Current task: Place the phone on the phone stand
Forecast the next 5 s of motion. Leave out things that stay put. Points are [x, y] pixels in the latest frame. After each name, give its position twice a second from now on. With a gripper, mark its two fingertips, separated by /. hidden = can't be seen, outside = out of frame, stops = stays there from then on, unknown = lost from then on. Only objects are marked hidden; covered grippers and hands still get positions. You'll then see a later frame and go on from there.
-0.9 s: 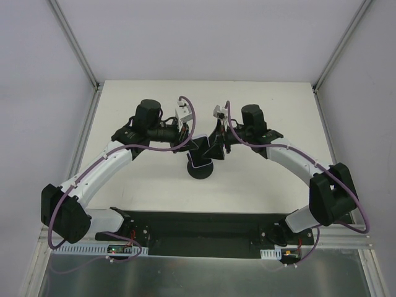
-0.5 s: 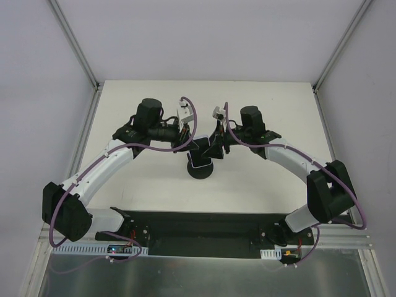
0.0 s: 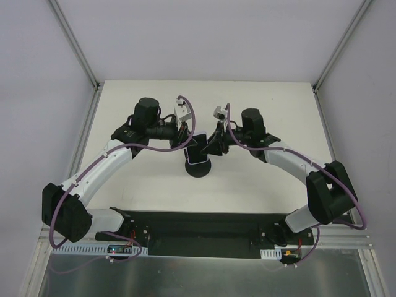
black phone with pale case: [197, 148] [197, 148] [200, 150] [200, 149] [199, 149] [199, 149] [199, 149] hidden hidden [211, 142] [233, 123]
black round-base phone stand: [198, 163] [198, 163] [200, 162] [200, 162] [200, 162] [200, 162] [200, 162] [200, 162] [201, 162] [209, 158] [232, 140]
robot's left gripper: [198, 140]/[198, 142] [198, 141]/[198, 143] [201, 143]/[201, 145] [197, 139]/[202, 152] [164, 113]/[182, 127] [137, 111]/[161, 117] stops
robot's right gripper: [201, 150]/[202, 147] [200, 149]/[202, 146] [201, 153]/[209, 148] [208, 160]/[220, 152] [200, 155]/[219, 144] [189, 142]/[212, 134] [184, 145]/[208, 138] [188, 141]/[209, 138] [186, 141]/[207, 137] [191, 139]/[210, 135] [249, 107]/[269, 105]

